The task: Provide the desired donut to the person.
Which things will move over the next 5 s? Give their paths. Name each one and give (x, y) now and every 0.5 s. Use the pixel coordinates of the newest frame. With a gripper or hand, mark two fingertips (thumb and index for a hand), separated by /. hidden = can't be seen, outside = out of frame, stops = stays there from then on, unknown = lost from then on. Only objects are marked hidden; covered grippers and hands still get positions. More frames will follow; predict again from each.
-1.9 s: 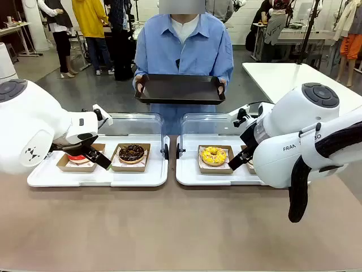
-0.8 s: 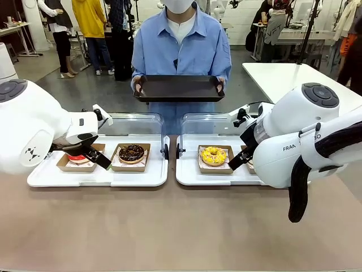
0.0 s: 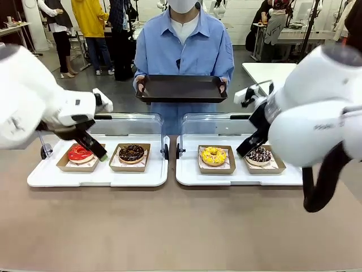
hand on the right: (222, 79)/(221, 93) (222, 79)/(221, 93) (221, 78)/(221, 92) (221, 78)/(221, 92) (221, 78)/(221, 91) (221, 76)/(219, 90) (219, 76)/(219, 90) (218, 76)/(218, 90) (221, 77)/(218, 92) (241, 71)/(243, 83) (255, 73)/(260, 85)
robot's left gripper: (105, 160)/(87, 146) (89, 118)/(69, 104) (89, 120)/(69, 106) (87, 117)/(72, 107) (38, 91)/(52, 89) outside/(23, 78) outside/(7, 81) outside stops
robot's right gripper: (259, 143)/(239, 157) (283, 111)/(257, 124) (283, 113)/(257, 126) (283, 110)/(262, 119) (333, 88)/(351, 87) (359, 95)/outside outside outside (361, 88)/outside stops

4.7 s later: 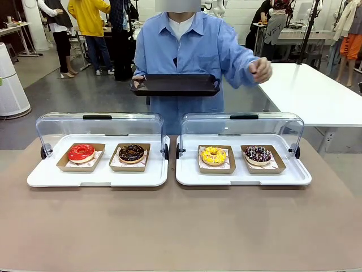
hand on the left: (143, 78)/(137, 87) (142, 77)/(136, 87) (141, 77)/(134, 87) (137, 78)/(131, 89) (134, 80)/(128, 90) (136, 79)/(130, 90) (141, 78)/(134, 90) stops
hand on the right: (251, 68)/(256, 79) (258, 76)/(263, 90) (264, 84)/(271, 101) (263, 86)/(270, 104) (260, 87)/(267, 104) (259, 86)/(266, 104) (259, 84)/(265, 103) (260, 83)/(266, 101) (260, 82)/(265, 100) stops
robot's right gripper: (360, 89)/outside (360, 89)/outside (360, 89)/outside (360, 90)/outside (350, 110)/(359, 123) (317, 129)/(329, 151) (315, 132)/(328, 154) (313, 132)/(326, 154) (300, 134)/(314, 155) (271, 145)/(283, 164) (271, 150)/(281, 168)

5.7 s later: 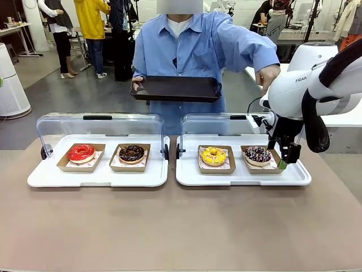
white-drizzled chocolate donut in paper box: (262, 158) (262, 158) (262, 158) (262, 158) (262, 158) (261, 158) (261, 158) (260, 157) (263, 160) (271, 165) (284, 148)
hand on the right: (259, 83)/(262, 100) (259, 85)/(263, 101) (259, 86)/(263, 102) (260, 86)/(264, 102) (260, 84)/(264, 102) (261, 82)/(264, 98) (247, 84)/(250, 93) (222, 88)/(223, 98) (218, 81)/(217, 94) (214, 80)/(218, 94) (216, 80)/(221, 93)
robot's right gripper: (270, 150)/(281, 168) (275, 157)/(284, 174) (276, 156)/(283, 172) (274, 155)/(281, 171) (272, 162)/(279, 178) (273, 165)/(279, 178) (273, 168)/(277, 176) (275, 171)/(276, 172) (277, 169)/(277, 170) (290, 179)/(290, 180) (313, 157)/(314, 158)

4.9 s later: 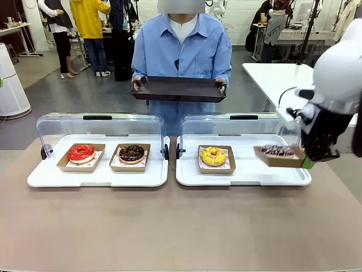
white-drizzled chocolate donut in paper box: (281, 156) (298, 116) (288, 109) (290, 108) (292, 106) (292, 105) (273, 98) (240, 87) (208, 75) stops
hand on the left: (140, 78)/(137, 90) (141, 78)/(138, 91) (141, 78)/(136, 91) (137, 82)/(131, 97) (133, 86)/(126, 103) stops
hand on the right: (216, 80)/(221, 92) (217, 80)/(222, 95) (217, 80)/(222, 95) (219, 84)/(225, 100) (221, 88)/(228, 105) stops
robot's right gripper: (307, 165)/(307, 165) (328, 127)/(329, 127) (317, 118)/(317, 119) (323, 115)/(323, 115) (323, 115)/(323, 116) (323, 115)/(323, 116) (306, 90)/(307, 91) (249, 78)/(249, 79) (223, 81)/(223, 81) stops

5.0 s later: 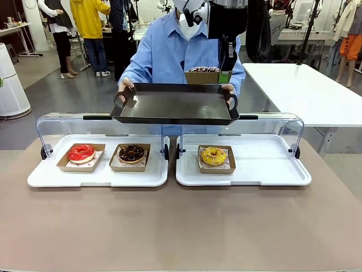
white-drizzled chocolate donut in paper box: (208, 76) (203, 80) (203, 88) (203, 93) (203, 96) (203, 99) (203, 101) (202, 100) (202, 98) (202, 94) (202, 90)
hand on the left: (134, 86)/(124, 101) (134, 86)/(125, 101) (135, 86)/(126, 101) (134, 87)/(125, 102) (132, 87)/(123, 102) (131, 87)/(122, 101) (130, 87)/(121, 101) (129, 88)/(120, 102) (128, 86)/(120, 100) (130, 83)/(121, 96) (134, 81)/(126, 92)
hand on the right: (222, 86)/(228, 104) (223, 87)/(230, 104) (224, 88)/(230, 105) (223, 88)/(229, 104) (223, 87)/(227, 103) (223, 87)/(226, 102) (220, 87)/(224, 102) (217, 86)/(223, 101) (215, 84)/(223, 100) (215, 81)/(223, 96) (214, 79)/(222, 93)
robot's right gripper: (223, 81)/(223, 81) (217, 86)/(217, 87) (216, 93)/(216, 94) (216, 99)/(216, 99) (217, 103)/(217, 104) (215, 101)/(216, 106) (215, 96)/(218, 106) (218, 94)/(221, 104) (248, 91)/(256, 103) (284, 99)/(291, 111) (286, 98)/(293, 111)

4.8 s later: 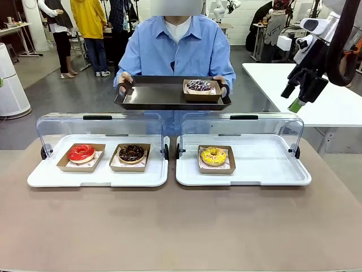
hand on the left: (132, 80)/(124, 92) (137, 82)/(130, 93) (143, 83)/(136, 94) stops
hand on the right: (213, 78)/(222, 92) (214, 80)/(221, 94) (215, 83)/(220, 95) (215, 83)/(221, 95) (216, 84)/(221, 97) (216, 85)/(221, 98) (216, 86)/(221, 99) (215, 86)/(220, 101) (219, 87)/(224, 100) (220, 86)/(225, 97) (226, 81)/(228, 91)
robot's right gripper: (285, 98)/(292, 111) (287, 98)/(294, 111) (287, 98)/(294, 111) (287, 98)/(294, 111) (297, 102)/(307, 114) (324, 96)/(341, 105) (339, 103)/(361, 110) (352, 93)/outside (349, 90)/outside (347, 93)/outside (343, 93)/(361, 102)

